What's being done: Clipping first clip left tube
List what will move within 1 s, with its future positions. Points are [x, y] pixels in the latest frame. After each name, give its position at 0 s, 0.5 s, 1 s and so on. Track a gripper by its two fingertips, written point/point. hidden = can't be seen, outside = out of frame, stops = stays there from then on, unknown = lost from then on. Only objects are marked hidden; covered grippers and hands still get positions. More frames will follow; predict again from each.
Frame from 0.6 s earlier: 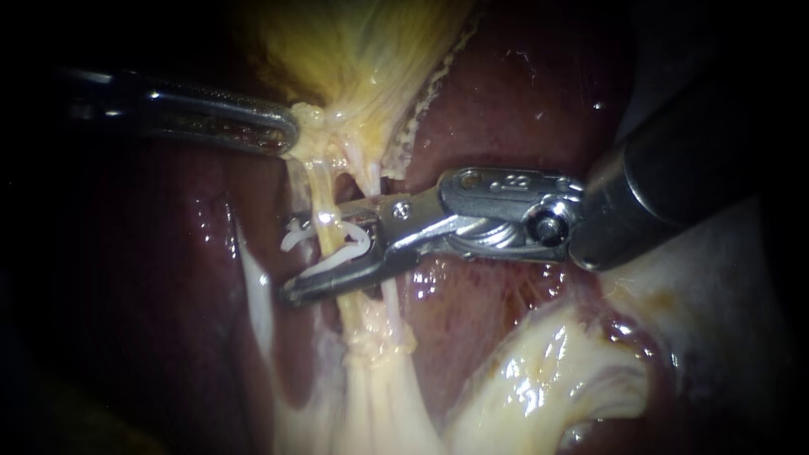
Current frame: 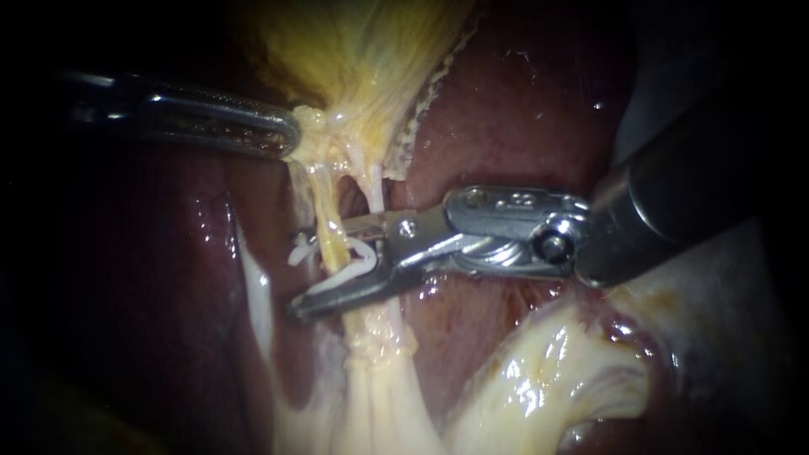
white surgical clip: [336, 263] [348, 326] [350, 332]
right gripper: [293, 239]/[288, 311] [301, 301]/[300, 375] [305, 307]/[303, 380]

